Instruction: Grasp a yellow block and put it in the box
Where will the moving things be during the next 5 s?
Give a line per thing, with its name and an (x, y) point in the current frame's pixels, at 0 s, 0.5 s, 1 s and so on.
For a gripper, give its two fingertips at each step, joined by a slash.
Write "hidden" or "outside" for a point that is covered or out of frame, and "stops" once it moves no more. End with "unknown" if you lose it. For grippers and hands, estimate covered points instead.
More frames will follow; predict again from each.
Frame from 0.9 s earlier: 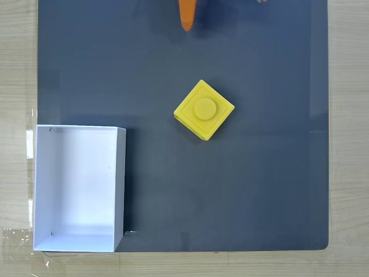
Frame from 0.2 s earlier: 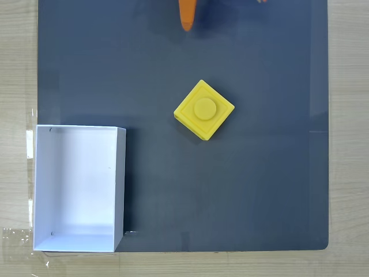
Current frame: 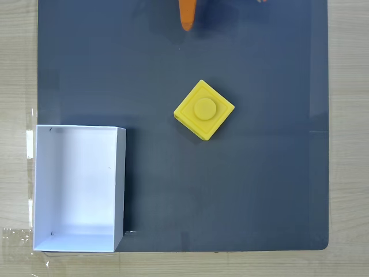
yellow block: (204, 110) (204, 110) (204, 110) (204, 110) (204, 110) (204, 110) (204, 110) (204, 110) (204, 110) (208, 113) (215, 118)
gripper: (188, 28)/(188, 29) (188, 28)/(188, 29) (188, 28)/(188, 29) (188, 28)/(188, 29) (194, 27)/(194, 28) (202, 50)/(203, 51) (210, 69)/(210, 71) (219, 58)/(212, 77) (216, 68)/(198, 116) (212, 84)/(192, 128) (210, 95)/(193, 134)

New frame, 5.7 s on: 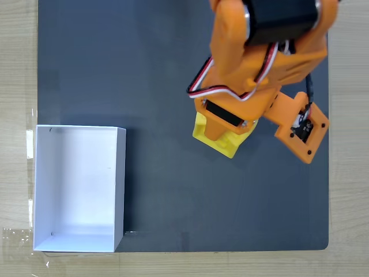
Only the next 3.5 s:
yellow block: (225, 125) (153, 164) (51, 198) (73, 201) (74, 207) (77, 201) stops
gripper: (227, 108)/(220, 130) (144, 133)/(132, 157) (56, 182)/(40, 202) (79, 183)/(68, 208) (77, 181)/(54, 233) (161, 78)/(160, 80) (196, 33)/(196, 33) (196, 31)/(196, 31)

